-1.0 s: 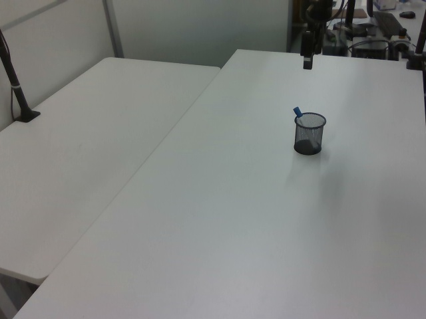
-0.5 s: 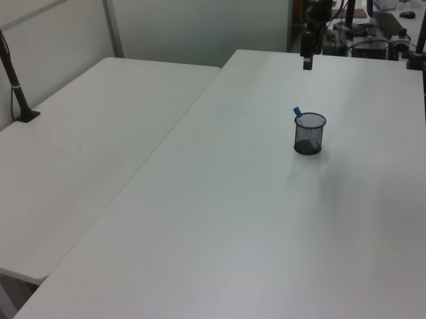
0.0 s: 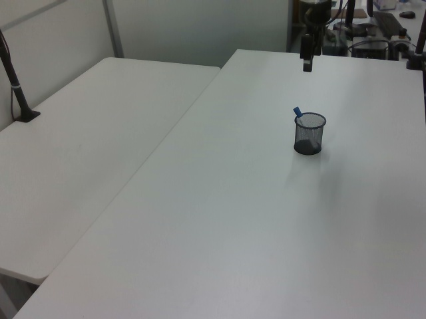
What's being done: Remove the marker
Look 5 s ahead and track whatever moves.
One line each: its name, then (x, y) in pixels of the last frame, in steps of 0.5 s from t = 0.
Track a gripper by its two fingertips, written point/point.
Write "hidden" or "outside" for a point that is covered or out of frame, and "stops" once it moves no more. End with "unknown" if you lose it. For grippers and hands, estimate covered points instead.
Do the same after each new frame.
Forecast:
blue and white marker: (306, 128) (306, 128) (306, 128) (306, 128) (307, 126) (307, 121) (311, 103) (313, 113) (306, 147) (300, 164) (304, 155)
gripper: (317, 56)/(308, 71) (316, 66)/(310, 81) (307, 93)/(304, 104) (302, 104)/(299, 112) (300, 111)/(298, 116) (299, 111)/(298, 114) (305, 78)/(303, 80) (303, 94)/(301, 96) (292, 138)/(290, 141) (286, 145)/(279, 157) (290, 106)/(280, 123)

